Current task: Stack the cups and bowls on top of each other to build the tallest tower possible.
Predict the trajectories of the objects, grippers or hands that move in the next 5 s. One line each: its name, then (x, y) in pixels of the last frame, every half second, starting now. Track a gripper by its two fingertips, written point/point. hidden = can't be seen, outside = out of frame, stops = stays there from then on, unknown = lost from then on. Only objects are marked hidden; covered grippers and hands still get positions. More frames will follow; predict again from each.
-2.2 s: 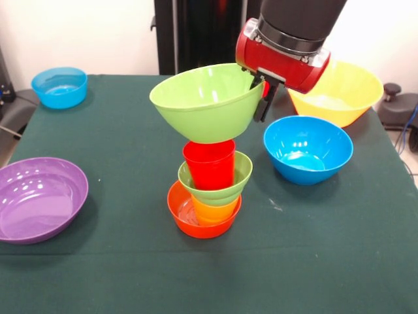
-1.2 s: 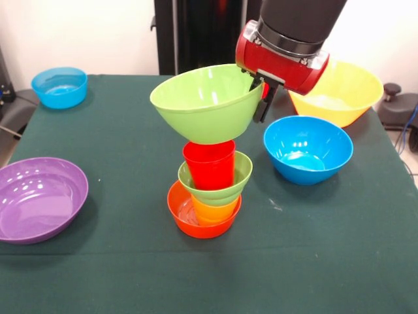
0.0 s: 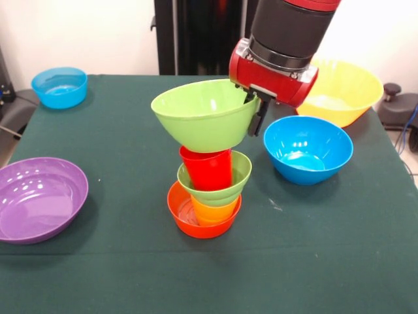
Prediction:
large green bowl: (206, 115) (202, 116) (202, 116) (200, 116) stops

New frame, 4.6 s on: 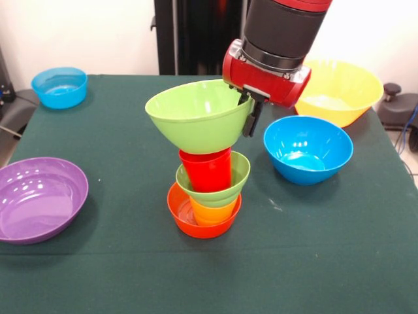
large green bowl: (200, 116) (197, 116) (192, 117) (190, 118) (190, 118) (195, 115) (197, 113) (198, 112) (198, 114) (197, 117) (197, 117)
gripper: (243, 134)/(243, 134) (239, 136)/(239, 136) (233, 135)/(233, 135) (232, 137)/(232, 137) (233, 138)/(233, 138) (249, 145)/(223, 133) (250, 149)/(224, 137) (251, 149)/(225, 137) (251, 149)/(225, 137) (241, 143)/(238, 142) (237, 141)/(237, 141)

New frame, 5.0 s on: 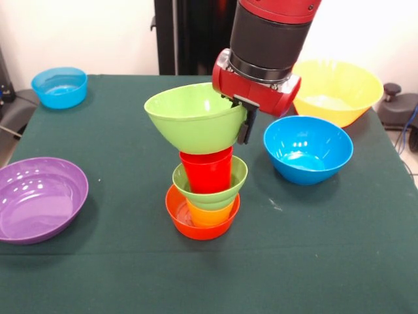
large green bowl: (197, 117) (196, 118) (196, 118) (192, 124) (189, 130) (189, 129) (190, 125) (191, 122) (193, 119) (193, 113) (193, 108)
red cup: (206, 167) (206, 168) (206, 169) (207, 180) (209, 187) (208, 186) (208, 179) (208, 174) (208, 169) (207, 165) (206, 164)
small green bowl: (210, 183) (210, 183) (209, 183) (211, 189) (212, 192) (212, 192) (211, 188) (211, 185) (211, 183) stops
gripper: (237, 141)/(237, 141) (237, 142)/(236, 142) (237, 143)/(237, 143) (237, 148)/(237, 148) (237, 156)/(237, 156) (236, 157)/(236, 156) (235, 153)/(234, 153) (234, 150)/(234, 150) (234, 144)/(234, 144) (232, 136)/(232, 136) (232, 129)/(232, 129)

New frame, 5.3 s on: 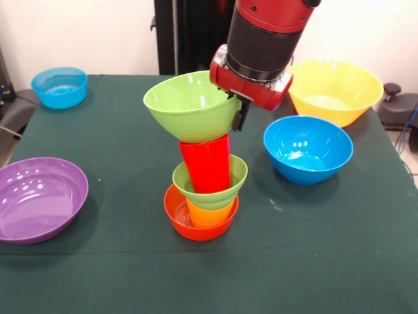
large green bowl: (193, 107) (193, 107) (189, 108) (185, 120) (187, 127) (197, 124) (206, 120) (207, 112) (208, 92) (209, 82) (210, 87)
gripper: (232, 128)/(232, 128) (234, 128)/(234, 128) (229, 129)/(229, 129) (230, 141)/(230, 141) (234, 147)/(234, 147) (246, 146)/(246, 146) (255, 143)/(255, 143) (255, 136)/(255, 136) (255, 112)/(255, 112) (255, 103)/(255, 103) (256, 108)/(256, 108)

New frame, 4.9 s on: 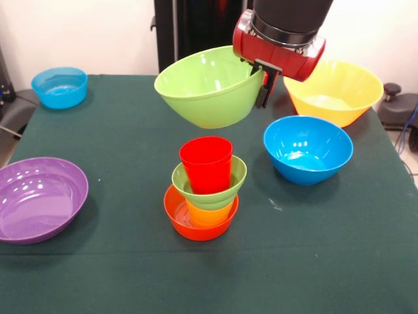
large green bowl: (210, 86) (211, 95) (208, 99) (199, 98) (188, 98) (185, 103) (185, 110) (185, 113) (187, 113) (190, 113) (191, 117)
gripper: (256, 107)/(256, 107) (256, 113)/(256, 113) (254, 118)/(254, 118) (243, 117)/(243, 117) (229, 117)/(229, 117) (230, 123)/(230, 123) (230, 129)/(230, 129) (229, 132)/(229, 132) (230, 132)/(230, 132) (234, 132)/(234, 132) (236, 136)/(236, 136)

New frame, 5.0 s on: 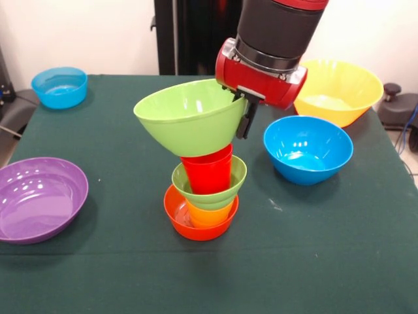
large green bowl: (191, 117) (191, 124) (188, 124) (187, 121) (187, 119) (188, 118) (188, 118) (188, 118) (191, 113) (181, 132) (180, 136)
gripper: (236, 136)/(236, 136) (237, 145)/(237, 145) (233, 144)/(233, 144) (239, 145)/(230, 141) (249, 144)/(222, 132) (249, 144)/(222, 132) (249, 144)/(222, 132) (247, 134)/(220, 120) (249, 112)/(222, 96) (254, 111)/(226, 95) (254, 111)/(226, 95)

